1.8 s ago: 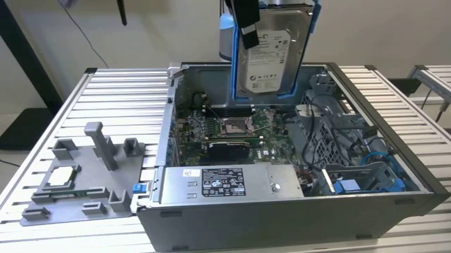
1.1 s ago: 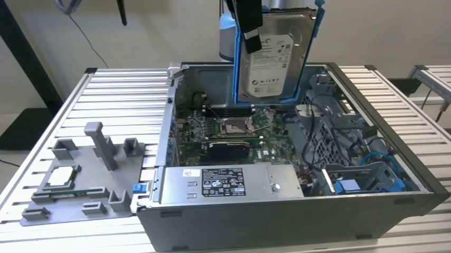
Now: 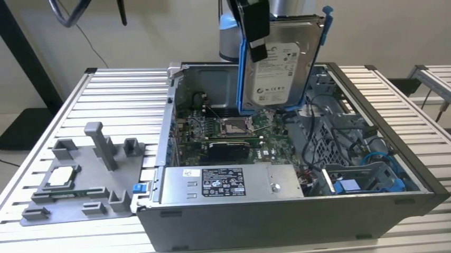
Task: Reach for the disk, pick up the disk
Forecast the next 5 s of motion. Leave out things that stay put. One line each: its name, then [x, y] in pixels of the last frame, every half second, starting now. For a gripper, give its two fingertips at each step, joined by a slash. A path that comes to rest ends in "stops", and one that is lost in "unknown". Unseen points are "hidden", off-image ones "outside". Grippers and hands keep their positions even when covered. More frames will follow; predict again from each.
hard disk in blue caddy: [280, 66] [283, 70] [285, 73] [290, 78] [297, 82] [304, 86] [309, 90] [313, 94] [319, 98] [324, 103] [332, 108]
gripper: [268, 71]/[268, 71] [271, 75]/[271, 75] [274, 79]/[274, 79] [279, 83]/[279, 83] [286, 87]/[286, 87] [292, 90]/[292, 90] [296, 94]/[296, 94] [300, 98]/[300, 98] [305, 103]/[305, 103] [309, 108]/[309, 108] [315, 114]/[315, 114]

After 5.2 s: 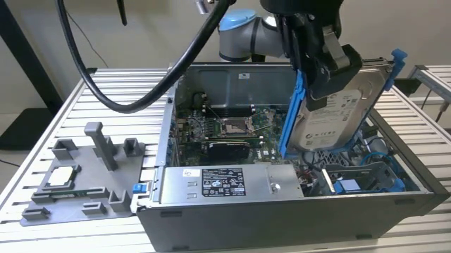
hard disk in blue caddy: [335, 110] [344, 115] [353, 120] [363, 124] [374, 128] [383, 132] [388, 134] [393, 136] [398, 138] stops
gripper: [318, 115]/[318, 115] [327, 120]/[327, 120] [335, 125]/[335, 125] [345, 129]/[345, 129] [356, 132]/[356, 132] [366, 135]/[366, 135] [371, 138]/[371, 138] [377, 140]/[377, 140] [382, 142]/[382, 142] [387, 143]/[387, 143] [381, 143]/[381, 143]

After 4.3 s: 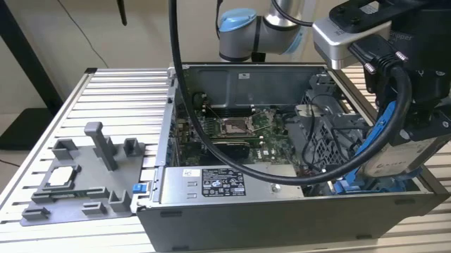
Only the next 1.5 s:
hard disk in blue caddy: [401, 140] [400, 137] [398, 133] [397, 130]
gripper: [386, 143]/[386, 143] [387, 143]/[387, 143] [378, 139]/[378, 139] [377, 131]/[377, 131]

